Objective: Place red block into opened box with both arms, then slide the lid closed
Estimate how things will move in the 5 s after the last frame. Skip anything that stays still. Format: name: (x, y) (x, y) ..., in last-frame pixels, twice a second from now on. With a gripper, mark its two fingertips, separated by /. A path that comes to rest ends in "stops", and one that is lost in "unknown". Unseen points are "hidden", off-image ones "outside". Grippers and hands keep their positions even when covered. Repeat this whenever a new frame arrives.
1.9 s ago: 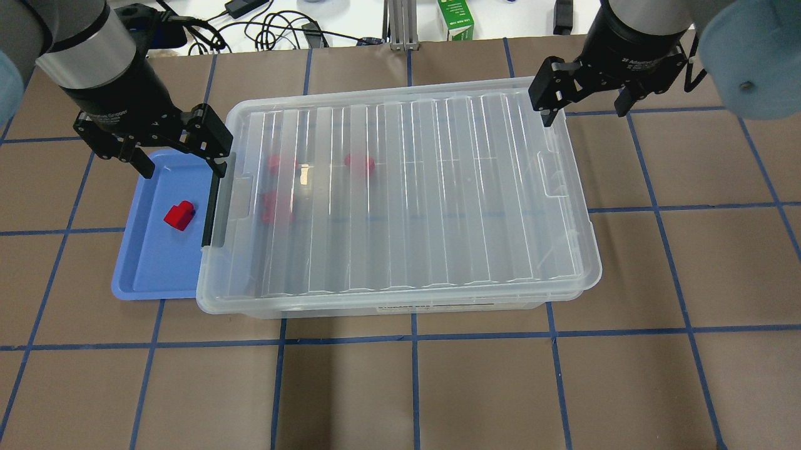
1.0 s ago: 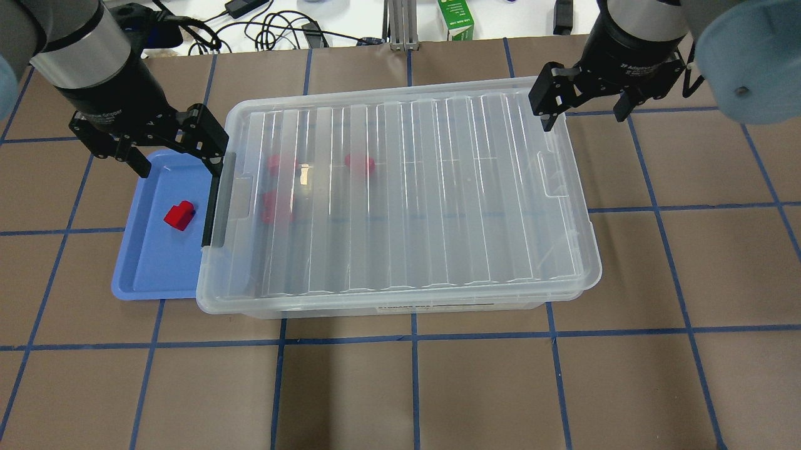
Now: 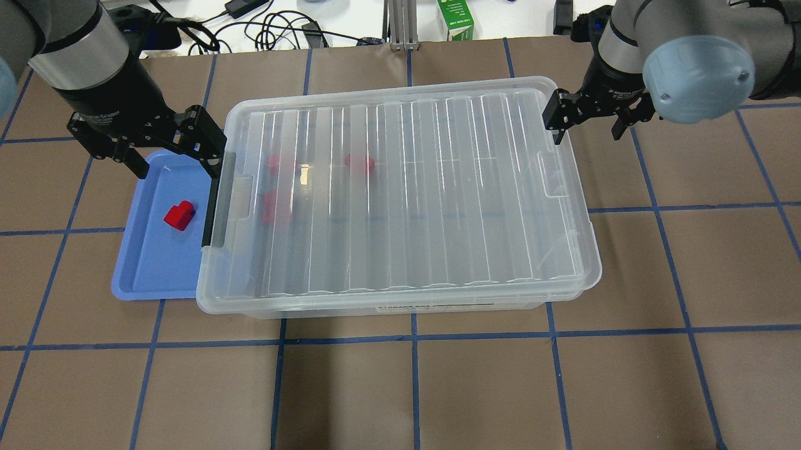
red block: (179, 215) (179, 215) (179, 215) (179, 215) (179, 215) (179, 215) (179, 215) (179, 215) (177, 216) (172, 210) (152, 164)
clear ribbed plastic lid: (396, 191) (397, 191) (414, 191) (433, 190) (458, 190) (490, 189) (514, 189) (535, 189) stops
robot's left gripper: (150, 173)/(216, 173) (135, 169)/(201, 166) (76, 163)/(135, 162) (88, 164)/(135, 173) (115, 171)/(154, 182) (129, 186)/(165, 195) (147, 200)/(182, 209) (157, 205)/(191, 213) (167, 211)/(191, 217) (170, 202)/(182, 206) (141, 159)/(156, 162)
robot's right gripper: (557, 139)/(611, 135) (561, 150)/(614, 147) (565, 149)/(618, 146) (593, 145)/(646, 142) (623, 144)/(678, 142) (654, 146)/(710, 143) (679, 146)/(736, 144) (696, 148)/(754, 147) (700, 148)/(758, 148) (705, 141)/(764, 140) (732, 106)/(799, 105)

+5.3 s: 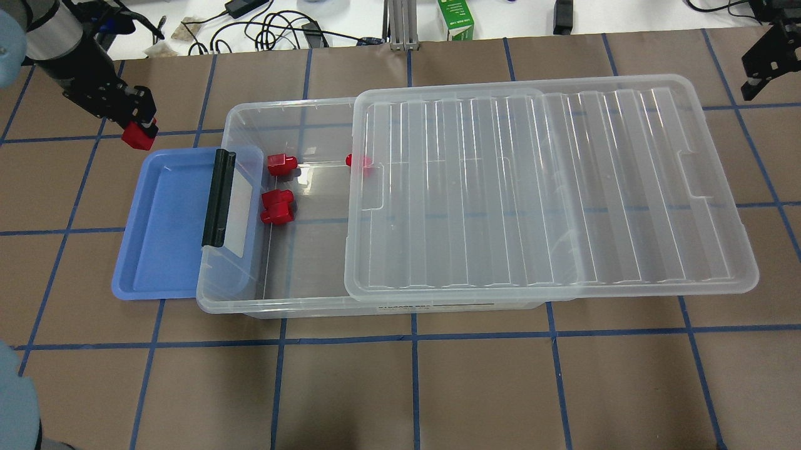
red block: (139, 134) (202, 136) (255, 151) (279, 181) (291, 204) (298, 215) (303, 224) (307, 229) stops
robot's left gripper: (137, 134)/(154, 136) (210, 129)/(230, 128) (267, 165)/(286, 165) (283, 196)/(300, 195) (290, 209)/(307, 208) (296, 216)/(312, 216) (299, 225)/(315, 224) (302, 229)/(318, 228) (302, 230)/(321, 229) (286, 217)/(328, 216) (270, 192)/(317, 190)
robot's right gripper: (747, 94)/outside (697, 92)/(772, 91) (611, 101)/(684, 101) (590, 106)/(661, 105) (589, 105)/(660, 103) (589, 104)/(660, 103) (589, 105)/(660, 103) (589, 105)/(660, 103) (589, 104)/(660, 102) (600, 101)/(671, 98) (656, 100)/(728, 94)

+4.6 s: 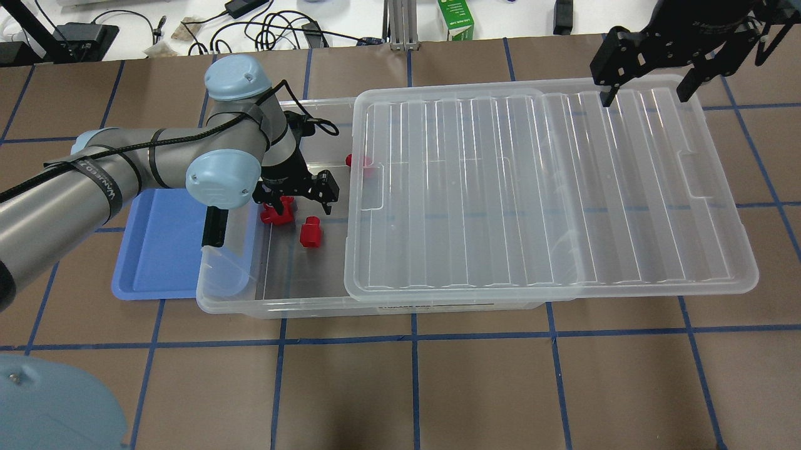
clear ribbed plastic lid: (541, 189) (541, 189) (541, 189) (541, 189) (541, 189) (541, 189) (528, 188) (487, 189) (439, 192) (410, 193) (405, 193)
robot's left gripper: (284, 213)/(328, 212) (266, 185)/(313, 184) (226, 157)/(283, 156) (186, 157)/(251, 156) (179, 160)/(244, 155) (171, 177)/(236, 171) (165, 187)/(231, 182) (163, 191)/(230, 186) stops
robot's right gripper: (606, 101)/(677, 97) (672, 101)/(742, 93) (800, 115)/outside outside outside (760, 196)/outside (719, 187)/(772, 183) (675, 178)/(729, 179) (623, 172)/(677, 175) (595, 168)/(649, 170) (591, 166)/(645, 168)

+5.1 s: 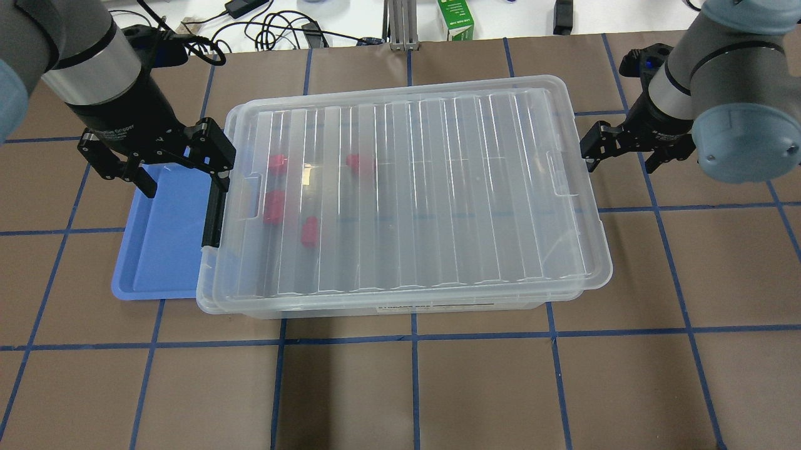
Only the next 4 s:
robot's right gripper: (591, 165)/(645, 167) (606, 134)/(665, 134) (642, 110)/(714, 110) (602, 118)/(676, 116) (565, 131)/(638, 129) stops

